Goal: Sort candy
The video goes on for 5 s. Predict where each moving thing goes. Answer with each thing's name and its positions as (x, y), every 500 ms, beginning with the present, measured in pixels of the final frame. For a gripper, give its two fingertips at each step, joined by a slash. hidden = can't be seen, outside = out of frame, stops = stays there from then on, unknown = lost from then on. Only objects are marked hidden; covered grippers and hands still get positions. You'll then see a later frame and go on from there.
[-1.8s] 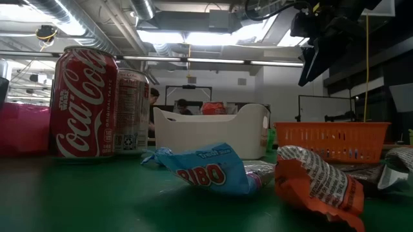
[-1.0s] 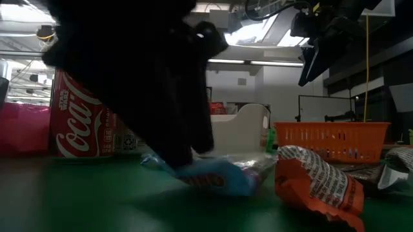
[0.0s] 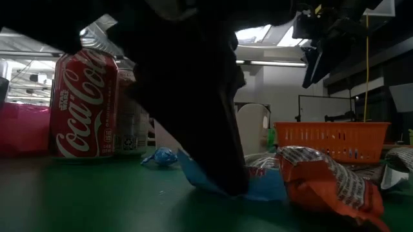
blue Haribo wrapper: (234, 177) (261, 119) (288, 61) (270, 78) (253, 95) (243, 105) hidden hidden hidden hidden hidden
robot's left gripper: (230, 202)/(229, 203) (257, 106)/(257, 106) (295, 55)/(295, 55) (263, 77)/(263, 77) (248, 99)/(248, 99) (246, 100)/(250, 100) (253, 97)/(257, 96) (256, 96)/(260, 95) stops
robot's right gripper: (312, 84)/(304, 88) (323, 82)/(314, 87) (330, 72)/(323, 78) (333, 73)/(325, 80) (333, 73)/(325, 80) (337, 83)/(333, 86) (355, 116)/(349, 115) (365, 136)/(356, 133) (364, 138)/(359, 138) (368, 146)/(362, 145) (370, 158)/(363, 156)

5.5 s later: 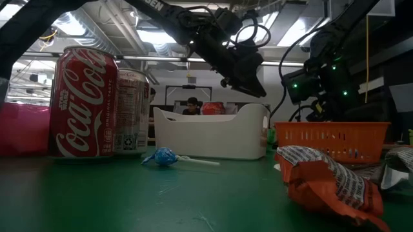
robot's left gripper: (261, 94)/(265, 94) (260, 75)/(264, 74) (246, 48)/(249, 46) (244, 30)/(247, 25) (225, 41)/(231, 39) (223, 38)/(229, 36) (222, 39)/(228, 38) (224, 39)/(225, 39) (217, 37)/(217, 37) (120, 26)/(120, 26) outside
robot's right gripper: (369, 162)/(364, 160) (371, 158)/(368, 157) (341, 134)/(339, 134) (266, 84)/(267, 86) (233, 44)/(234, 49) (227, 27)/(228, 32) (222, 10)/(222, 16) (222, 11)/(223, 17) (226, 7)/(226, 23) (243, 28)/(243, 44) (251, 20)/(247, 39)

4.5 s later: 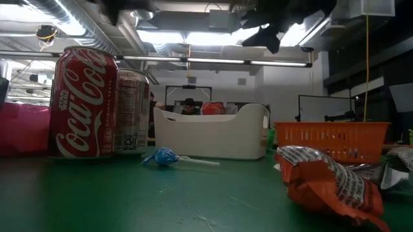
blue lollipop: (172, 157) (172, 157) (172, 157) (172, 157) (172, 157) (172, 157) (172, 157) (172, 157) (172, 157) (167, 158) (184, 128)
white plastic bin: (213, 134) (213, 134) (213, 134) (215, 134) (218, 134) stops
robot's left gripper: (120, 26)/(120, 26) outside outside outside outside outside outside outside outside outside outside
robot's right gripper: (243, 28)/(243, 44) (251, 20)/(247, 39) (253, 26)/(245, 45) (236, 74)/(227, 86) (217, 124)/(215, 129) (193, 113)/(195, 121) (171, 72)/(177, 89) (190, 136)/(198, 134) (193, 174)/(199, 168) (197, 172)/(197, 172) (211, 145)/(211, 145)

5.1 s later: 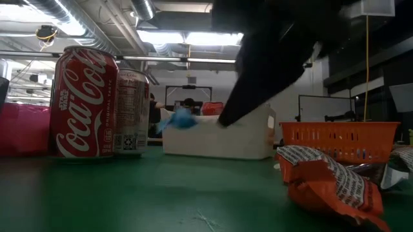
blue lollipop: (189, 121) (276, 64) (322, 88) hidden hidden hidden hidden hidden hidden hidden hidden
robot's right gripper: (217, 131)/(217, 131) (298, 67)/(298, 67) (344, 83)/(344, 83) (357, 100)/(354, 99) (386, 103)/(362, 99) outside/(394, 98) outside/(412, 96) outside/(406, 130) outside/(402, 159) outside outside/(406, 136)

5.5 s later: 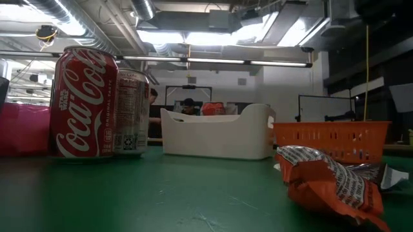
robot's right gripper: outside outside outside outside outside outside outside outside outside (345, 88)/(345, 88) (292, 91)/(291, 91)

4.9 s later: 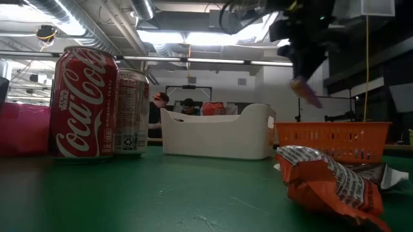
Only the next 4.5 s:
purple candy packet: (305, 92) (278, 94) (261, 95) (258, 100) hidden hidden hidden hidden hidden hidden
robot's left gripper: outside outside outside outside outside outside outside (310, 14)/outside (306, 20)/outside (287, 96)/(364, 28)
robot's right gripper: (299, 91)/(299, 91) (274, 92)/(273, 92) (257, 91)/(257, 91) (257, 99)/(257, 99) (255, 98)/(256, 98) (255, 99)/(256, 98) (262, 104)/(263, 103) (268, 91)/(268, 90) (277, 74)/(274, 74) (301, 60)/(294, 62)

